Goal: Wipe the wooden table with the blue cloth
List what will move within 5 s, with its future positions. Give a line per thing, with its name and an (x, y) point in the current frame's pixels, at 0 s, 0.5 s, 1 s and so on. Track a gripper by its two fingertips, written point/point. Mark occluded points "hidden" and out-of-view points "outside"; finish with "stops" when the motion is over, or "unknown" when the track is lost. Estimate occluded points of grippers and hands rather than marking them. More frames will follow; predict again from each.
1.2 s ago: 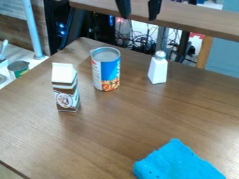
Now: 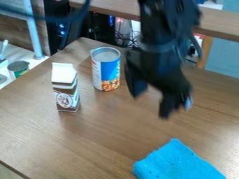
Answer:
blue cloth: (180, 173) (180, 173) (180, 173) (180, 174) (187, 151) (190, 138) (186, 141) (183, 152) (184, 163) (184, 163) (189, 155)
black robot gripper: (135, 97)/(163, 118) (142, 126)/(170, 140) (149, 156)/(176, 162) (155, 178)/(182, 178) (164, 150)/(188, 166) (169, 120)/(190, 139) (164, 109)/(184, 125) (158, 124)/(179, 144) (157, 138)/(180, 165) (153, 161)/(176, 178) (159, 156)/(181, 175)

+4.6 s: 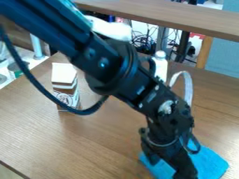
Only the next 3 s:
blue cloth: (184, 163) (190, 152) (188, 139) (182, 136) (178, 147) (175, 157) (173, 159)
black robot gripper: (153, 165)/(177, 178) (161, 153)/(182, 174) (155, 125)/(176, 141) (147, 115)/(168, 127) (137, 131)/(158, 147) (131, 154)/(154, 172) (131, 163)/(156, 178)

